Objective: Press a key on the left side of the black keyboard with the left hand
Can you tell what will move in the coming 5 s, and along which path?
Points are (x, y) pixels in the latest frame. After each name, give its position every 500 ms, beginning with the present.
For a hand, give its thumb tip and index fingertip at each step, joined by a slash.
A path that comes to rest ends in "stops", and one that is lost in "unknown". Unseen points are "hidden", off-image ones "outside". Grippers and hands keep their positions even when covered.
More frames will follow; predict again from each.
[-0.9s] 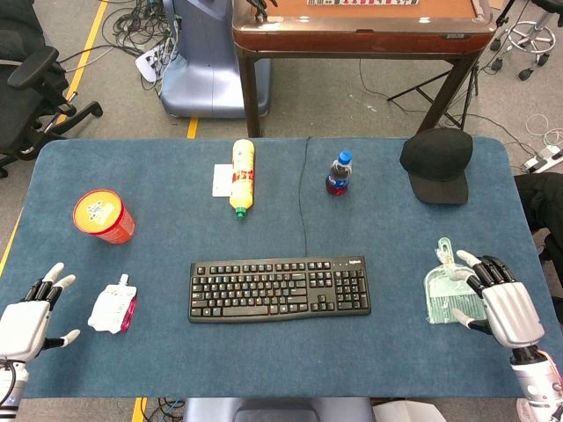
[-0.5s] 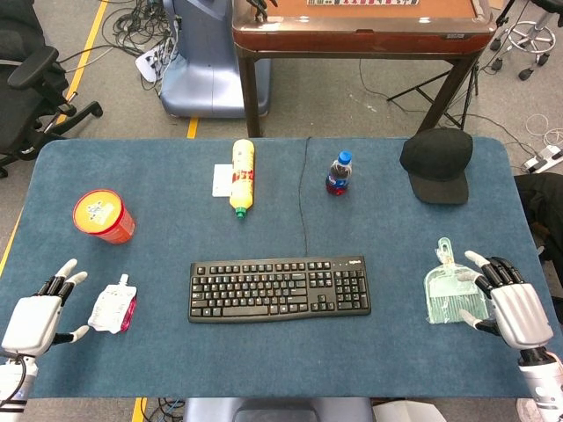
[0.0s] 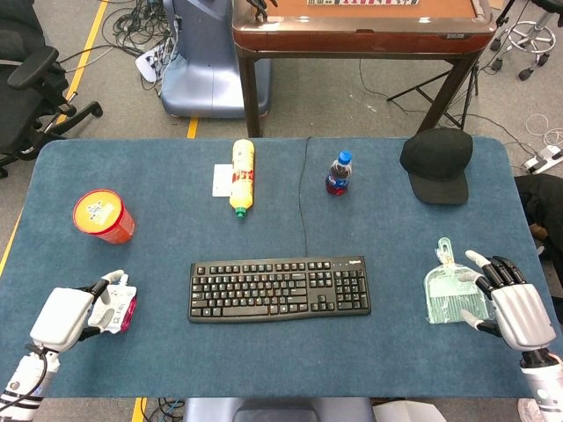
left robot hand: (112, 311)/(122, 273) (148, 308)/(171, 275) (173, 311)/(198, 288) (189, 316)/(214, 298) (199, 320)/(223, 304) (204, 309)/(228, 294) (208, 306)/(231, 293) (213, 306)/(235, 293) (213, 307)/(234, 294) (212, 308)/(233, 293) (208, 303)/(230, 288)
right robot hand: (462, 311)/(459, 278) (463, 311)/(462, 279) (468, 311)/(467, 278) (471, 311)/(470, 277) (474, 310)/(473, 277) (472, 309)/(472, 276) (472, 309)/(471, 275) (474, 309)/(474, 275) stops

